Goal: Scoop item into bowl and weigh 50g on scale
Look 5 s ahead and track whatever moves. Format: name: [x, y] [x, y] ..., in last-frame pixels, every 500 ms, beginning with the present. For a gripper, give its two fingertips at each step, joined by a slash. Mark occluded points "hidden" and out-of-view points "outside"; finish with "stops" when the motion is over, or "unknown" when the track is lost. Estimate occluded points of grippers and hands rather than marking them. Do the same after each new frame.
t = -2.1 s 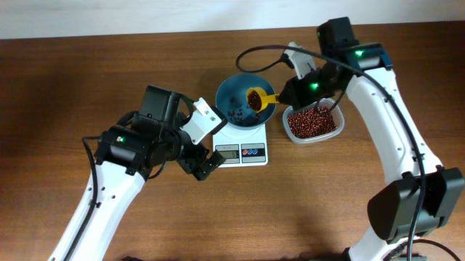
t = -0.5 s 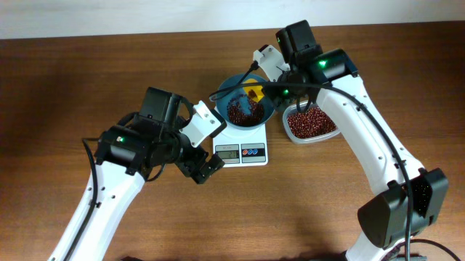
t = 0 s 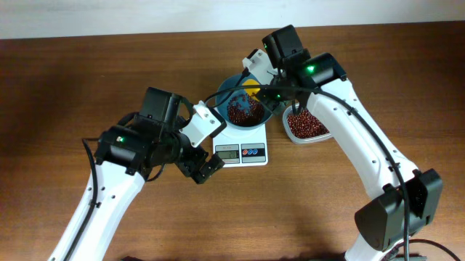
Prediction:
yellow measuring scoop: [254, 88] [262, 73] [305, 39] [322, 49] [330, 69] [323, 104] [320, 119] [313, 121] stops
robot's right gripper: [270, 93]/[270, 92] [286, 74]/[287, 74] [337, 51]/[337, 51] [355, 56]/[355, 56] [341, 77]/[341, 77] [330, 111]/[330, 111] [323, 111]/[323, 111] [320, 120]/[320, 120] [317, 115]/[318, 115] [314, 113]/[314, 113] [323, 111]/[323, 112]

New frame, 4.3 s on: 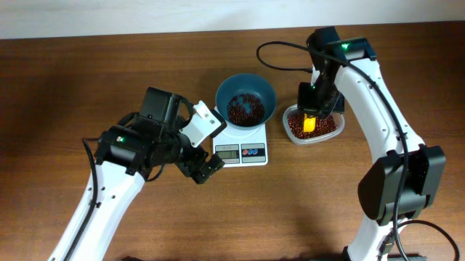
yellow measuring scoop: [310, 121] [312, 120] [315, 120] [316, 114] [306, 89] [293, 69] [270, 67] [254, 70] [257, 74] [259, 77] [259, 80]
robot's right gripper: [312, 114]/[312, 114] [319, 113]/[319, 113] [327, 113]/[327, 114] [338, 111]/[338, 111] [341, 99]/[341, 99] [310, 69]/[310, 69] [285, 69]/[285, 69] [273, 73]/[273, 73] [270, 80]/[270, 80] [276, 83]/[276, 83] [276, 84]/[276, 84]

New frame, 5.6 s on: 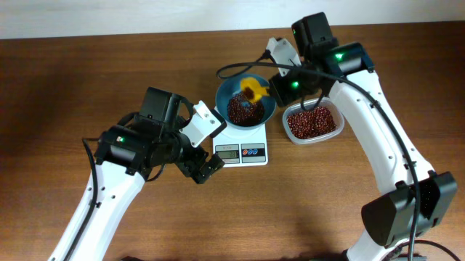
yellow measuring scoop: [255, 89] [256, 92] [256, 92] [254, 88] [256, 86] [258, 85] [259, 85] [258, 83] [256, 75] [276, 74] [325, 99]
robot's right gripper: [274, 92]/[274, 92] [274, 94]/[274, 94] [274, 94]/[274, 94] [269, 89]/[269, 89] [275, 83]/[275, 83] [277, 87]/[277, 87] [274, 88]/[274, 88] [274, 87]/[274, 87] [271, 80]/[271, 80] [296, 78]/[296, 78] [343, 99]/[343, 99]

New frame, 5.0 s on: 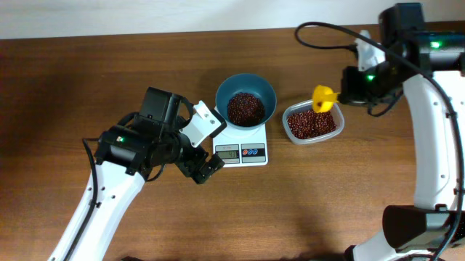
yellow measuring scoop: [325, 99] [338, 107] [331, 111] [325, 115] [316, 116] [308, 112] [298, 104] [286, 92] [264, 84] [260, 84] [259, 87]
robot's right gripper: [343, 99]/[343, 99] [350, 104]/[350, 104] [340, 104]/[340, 104] [328, 107]/[328, 107] [322, 109]/[322, 109] [323, 103]/[323, 103] [322, 99]/[322, 99] [312, 78]/[312, 78] [282, 81]/[282, 81] [281, 82]/[281, 82] [277, 86]/[277, 86]

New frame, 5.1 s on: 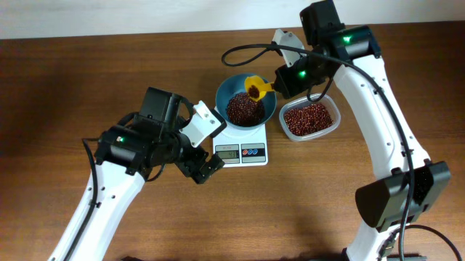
yellow measuring scoop: [259, 88] [261, 89] [260, 92] [261, 94] [258, 98] [259, 97] [257, 97] [256, 96] [256, 95] [257, 93] [258, 90]
robot's right gripper: [278, 86]/[278, 86] [278, 88]/[278, 88] [278, 91]/[278, 91] [279, 91]/[279, 91] [276, 95]/[276, 95] [275, 93]/[276, 93] [273, 96]/[273, 95] [273, 96]/[273, 95] [273, 94]/[273, 94] [271, 90]/[271, 90] [274, 89]/[274, 89]

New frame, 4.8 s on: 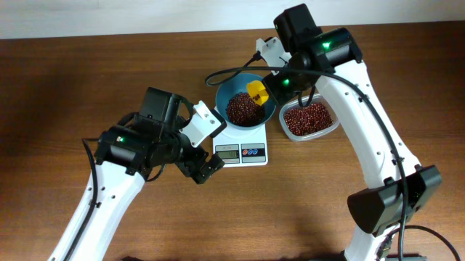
yellow measuring scoop: [258, 91] [259, 88] [276, 84] [294, 81] [305, 93] [315, 105] [311, 110] [304, 113] [288, 99] [272, 86] [265, 87]
robot's right gripper: [274, 91]/[275, 91] [275, 89]/[275, 89] [276, 88]/[276, 88] [311, 83]/[311, 83] [332, 93]/[332, 93] [329, 99]/[330, 99] [321, 105]/[321, 105] [315, 104]/[315, 104] [321, 94]/[321, 94] [292, 81]/[292, 81] [281, 84]/[281, 84]

